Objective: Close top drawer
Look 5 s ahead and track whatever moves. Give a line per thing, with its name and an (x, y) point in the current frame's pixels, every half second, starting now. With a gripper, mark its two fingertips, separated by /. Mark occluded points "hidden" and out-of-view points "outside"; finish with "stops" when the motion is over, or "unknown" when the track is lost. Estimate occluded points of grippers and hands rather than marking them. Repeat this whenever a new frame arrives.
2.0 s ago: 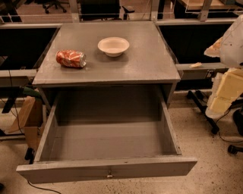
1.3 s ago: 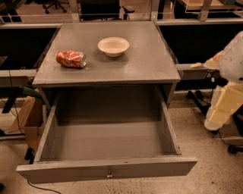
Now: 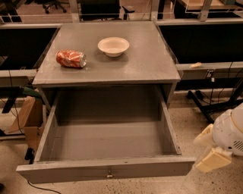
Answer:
grey top drawer: (108, 133) (108, 133) (108, 133) (108, 133) (108, 131) (108, 125) (108, 120) (108, 116) (109, 111) stops
white gripper with yellow fingers: (194, 142)/(197, 167) (183, 165)/(185, 174) (173, 176)/(175, 180) (163, 174)/(166, 178) (159, 171)/(161, 175) (158, 159)/(162, 177) (158, 147)/(162, 179) (156, 140)/(158, 173) (153, 133)/(153, 167) (143, 136)/(143, 147) (140, 136)/(141, 140)

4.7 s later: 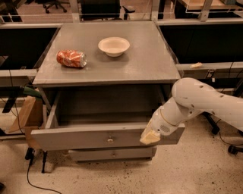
grey top drawer: (109, 111) (109, 110) (109, 108) (109, 108) (109, 104) (109, 101) stops
white gripper with yellow fingers: (141, 137)/(141, 141) (140, 136)/(141, 139) (139, 134)/(140, 137) (139, 131)/(138, 141) (142, 125)/(137, 148) (144, 122)/(138, 150) (142, 127)/(138, 141) (139, 131)/(141, 133) (137, 125)/(139, 128) (135, 121)/(137, 124) (136, 117)/(135, 124)

